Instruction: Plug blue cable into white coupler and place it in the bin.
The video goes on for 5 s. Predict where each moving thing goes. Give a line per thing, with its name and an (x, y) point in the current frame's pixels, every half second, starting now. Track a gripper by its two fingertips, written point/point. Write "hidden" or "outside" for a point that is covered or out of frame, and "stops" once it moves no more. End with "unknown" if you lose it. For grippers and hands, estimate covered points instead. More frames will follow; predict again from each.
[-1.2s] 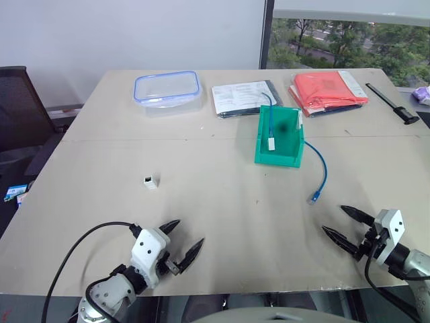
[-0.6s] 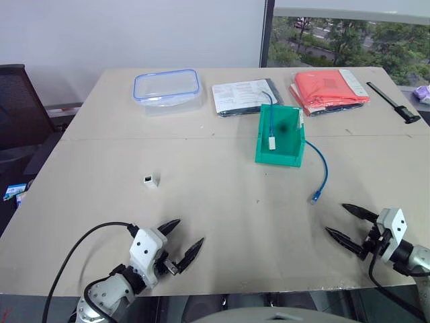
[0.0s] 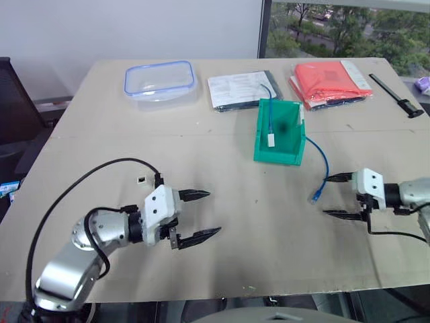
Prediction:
blue network cable: (327, 170) (330, 176) (327, 184) (284, 188) (286, 191) (285, 191) (291, 182) (299, 172) (306, 166) (325, 156) (318, 152)
left gripper: (210, 194)/(221, 228) (211, 192)/(219, 229) (210, 193)/(218, 230) (207, 183)/(217, 215) (229, 179)/(238, 206) (242, 187)/(246, 198) (257, 188)/(259, 192) (270, 185)/(272, 187) (266, 184)/(270, 188) (236, 191)/(249, 204) (175, 186)/(194, 190)
right gripper: (323, 180)/(322, 211) (312, 185)/(313, 203) (299, 192)/(298, 197) (250, 188)/(249, 194) (273, 185)/(265, 209) (296, 195)/(282, 224) (289, 185)/(279, 206) (277, 173)/(273, 183) (280, 172)/(278, 175) (296, 160)/(295, 164) (290, 157)/(289, 161)

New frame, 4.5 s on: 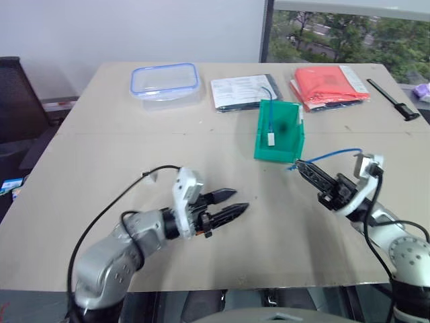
blue network cable: (325, 156) (318, 152) (312, 148) (304, 142) (296, 136) (286, 142) (280, 149) (273, 155) (274, 158) (277, 146) (290, 106)
white coupler: (149, 177) (147, 178) (156, 179) (203, 178) (249, 177) (256, 189) (256, 194) (257, 198) (256, 201) (254, 188) (267, 143)
left gripper: (236, 191)/(249, 204) (175, 186)/(194, 190) (147, 181)/(168, 179) (200, 177)/(212, 180) (253, 174)/(257, 181) (259, 185)/(263, 195) (259, 189)/(263, 200) (259, 193)/(263, 204) (261, 192)/(266, 208) (244, 171)/(253, 195) (233, 139)/(252, 159)
right gripper: (296, 160)/(295, 164) (290, 157)/(289, 161) (284, 156)/(282, 159) (272, 158)/(270, 162) (260, 159)/(258, 166) (256, 171)/(256, 179) (255, 180)/(256, 187) (254, 188)/(255, 194) (255, 192)/(255, 199) (257, 173)/(256, 180) (270, 122)/(271, 127)

